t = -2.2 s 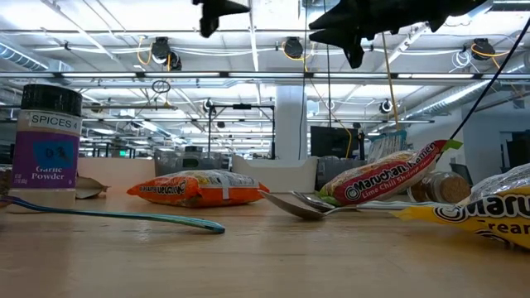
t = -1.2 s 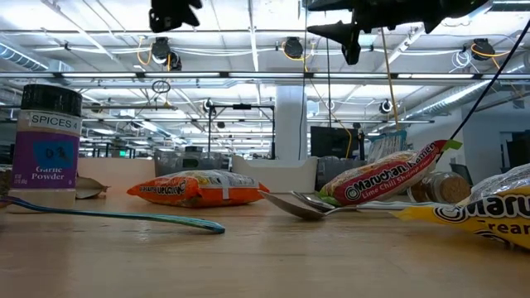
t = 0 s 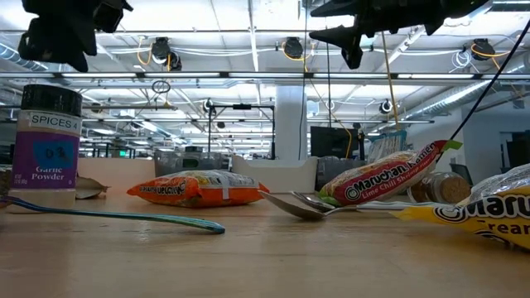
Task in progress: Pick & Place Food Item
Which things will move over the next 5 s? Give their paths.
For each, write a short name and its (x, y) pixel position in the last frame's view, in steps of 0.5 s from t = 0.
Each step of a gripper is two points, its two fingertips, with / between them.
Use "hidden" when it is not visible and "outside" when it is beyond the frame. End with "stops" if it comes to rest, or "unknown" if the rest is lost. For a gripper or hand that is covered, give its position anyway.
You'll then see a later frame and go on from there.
robot's left gripper: (86, 73)/(94, 57) (82, 58)/(88, 36) (136, 42)/(141, 20) (168, 37)/(173, 6) (216, 59)/(227, 29) (238, 89)/(253, 60) (266, 131)/(287, 102) (230, 171)/(254, 150) (231, 180)/(254, 159) (247, 204)/(273, 181) (251, 204)/(275, 183)
robot's right gripper: (310, 15)/(309, 34) (310, 16)/(309, 34) (311, 8)/(309, 27) outside/(310, 16) outside/(313, 14) (356, 22)/(351, 38) (358, 25)/(353, 41) stops

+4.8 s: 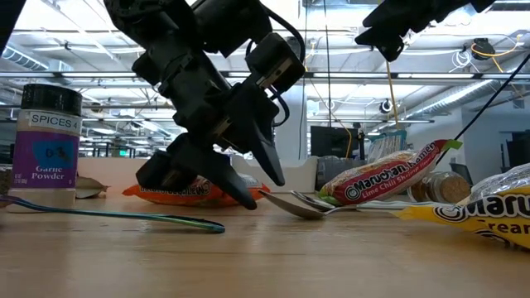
metal spoon with pale blue handle: (369, 207) (374, 205) (386, 202) (396, 169) (385, 124) (376, 104) (358, 81) (344, 62) (347, 61) (350, 58) (350, 57)
robot's left gripper: (249, 204)/(274, 182) (264, 193)/(271, 186) (266, 187)/(268, 186) (270, 157)/(271, 156) (277, 119)/(277, 118) (276, 108)/(276, 108) (271, 79)/(271, 79) (266, 64)/(266, 64) (270, 61)/(270, 61) stops
robot's right gripper: (361, 25)/(356, 41) (361, 26)/(355, 41) (361, 26)/(355, 41) (361, 26)/(355, 41) (361, 25)/(355, 40) (354, 26)/(348, 42) (333, 17)/(326, 37) (301, 30)/(297, 50) (287, 49)/(286, 67) (285, 55)/(285, 68) (285, 61)/(285, 62)

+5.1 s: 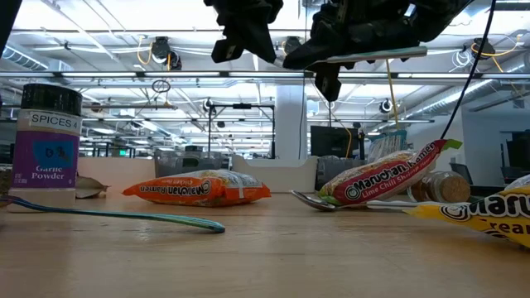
metal spoon with pale blue handle: (350, 57) (349, 54) (347, 57) (354, 48) (359, 20) (354, 11) (349, 7) (346, 3) (332, 10) (323, 9) (319, 12)
robot's left gripper: (271, 60)/(271, 59) (277, 54)/(279, 48) (269, 61)/(278, 43) (244, 35)/(253, 21) (262, 23)/(271, 7) (292, 19)/outside (306, 17)/outside (324, 16)/outside (323, 21)/outside (322, 26)/(326, 3) (323, 18)/(323, 14)
robot's right gripper: (285, 61)/(285, 62) (285, 60)/(285, 60) (287, 64)/(287, 64) (307, 53)/(307, 53) (327, 21)/(327, 21) (328, 11)/(328, 11) (318, 6)/(318, 6) (314, 3)/(314, 3) (301, 12)/(301, 12) (292, 5)/(292, 5) (292, 6)/(292, 6)

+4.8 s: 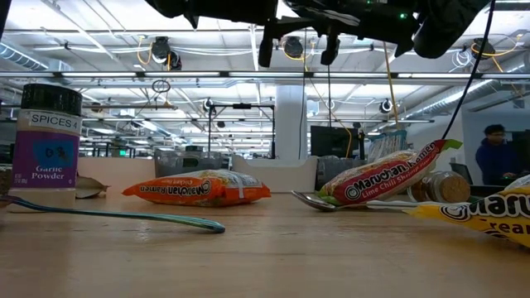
metal spoon with pale blue handle: (320, 10) (319, 14) (319, 16) (320, 15) (308, 14) (280, 18) (261, 23) stops
robot's left gripper: (322, 20)/(325, 8) (322, 18)/(323, 15) (321, 20)/(322, 18) (320, 15)/(320, 12) (315, 9)/(315, 7) (273, 25)/(273, 23) (252, 20)/(252, 18) (256, 24)/(257, 22) stops
robot's right gripper: (292, 6)/(292, 6) (292, 6)/(292, 6) (292, 3)/(292, 7) outside/(295, 5) outside/(300, 10) outside/(308, 2) outside/(297, 1) outside outside/(282, 4) outside/(277, 10) outside/(278, 3)

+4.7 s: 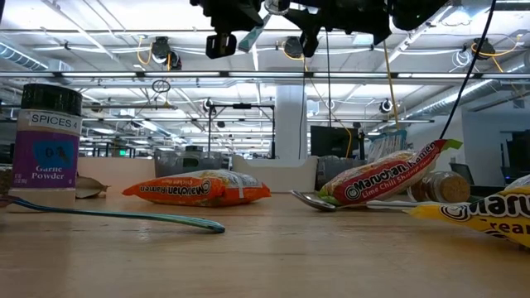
metal spoon with pale blue handle: (263, 23) (264, 18) (266, 13) (269, 12) (290, 19) (281, 27) (272, 34) (264, 33) (259, 27) stops
robot's left gripper: (258, 29)/(259, 27) (258, 27)/(258, 25) (262, 30)/(265, 17) (263, 38)/(268, 15) (245, 37)/(250, 22) (238, 24)/(246, 16) (244, 25)/(252, 20) (246, 33)/(254, 30) (245, 37)/(253, 36) stops
robot's right gripper: outside/(277, 8) outside/(279, 1) (278, 1)/(278, 1) (280, 4)/(280, 4) (297, 19)/(297, 19) (304, 36)/(304, 36) (300, 38)/(300, 38) (292, 26)/(292, 26) stops

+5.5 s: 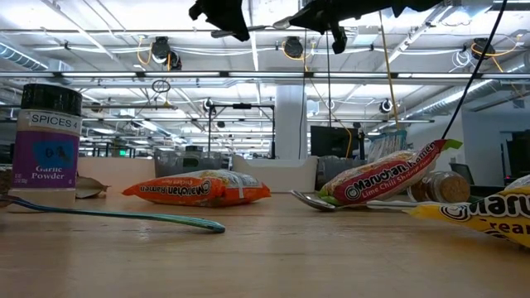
metal spoon with pale blue handle: (258, 28) (258, 30) (261, 56) (265, 82) (268, 108) (279, 130) (272, 147) (272, 150) (272, 159) hidden hidden
robot's left gripper: (247, 39)/(250, 38) (249, 41)/(251, 40) (251, 49)/(253, 48) (248, 81)/(249, 79) (261, 116)/(263, 114) (272, 136)/(274, 135) (264, 150)/(266, 149) (262, 150)/(264, 150) (262, 165)/(264, 165) (262, 172)/(264, 171) (260, 179)/(262, 178)
robot's right gripper: (290, 22)/(290, 23) (289, 20)/(290, 22) (292, 12)/(297, 25) (311, 20)/(318, 31) (312, 29)/(320, 38) (322, 41)/(330, 49) stops

